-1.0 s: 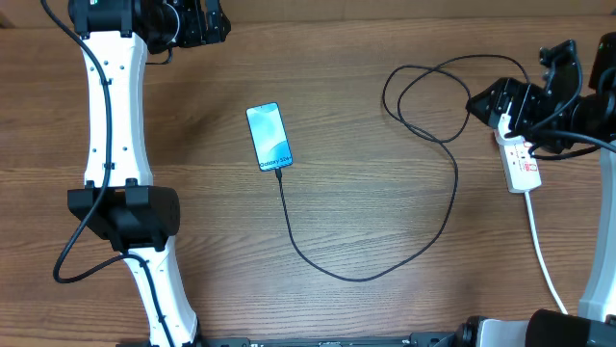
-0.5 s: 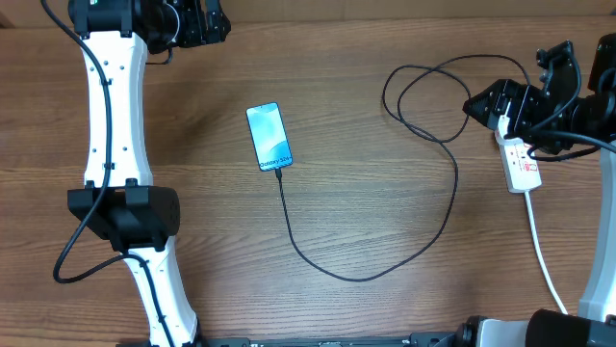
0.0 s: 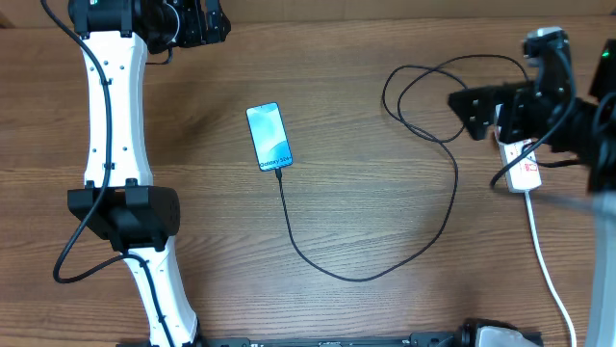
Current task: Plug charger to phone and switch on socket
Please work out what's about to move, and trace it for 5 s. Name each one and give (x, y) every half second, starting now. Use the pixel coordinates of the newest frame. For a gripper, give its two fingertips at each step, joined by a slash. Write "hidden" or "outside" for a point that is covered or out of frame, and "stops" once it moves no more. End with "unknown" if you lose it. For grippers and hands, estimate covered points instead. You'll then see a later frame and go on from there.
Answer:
robot's left gripper: (183, 38)/(227, 27) (183, 38)/(227, 28) (183, 38)/(227, 28) (183, 38)/(227, 28) (183, 38)/(227, 28) (183, 38)/(227, 28) (183, 38)/(227, 28) (183, 38)/(227, 28) (183, 38)/(227, 28) (182, 73)/(227, 63) (114, 115)/(177, 108)
robot's right gripper: (451, 99)/(498, 88) (438, 125)/(496, 114) (433, 188)/(484, 178) (427, 196)/(476, 187) (426, 198)/(474, 189) stops

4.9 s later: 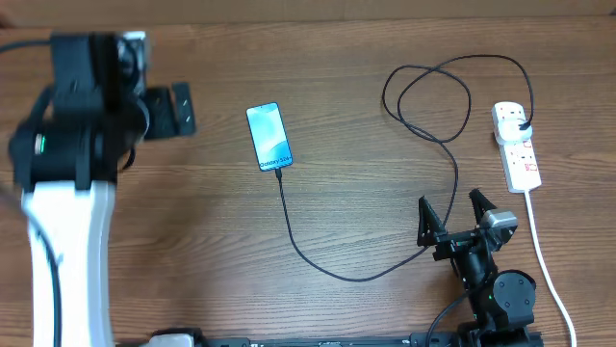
robot's left gripper: (125, 112)/(186, 105) (120, 130)/(184, 133) (149, 187)/(205, 191) (157, 203)/(210, 207) stops

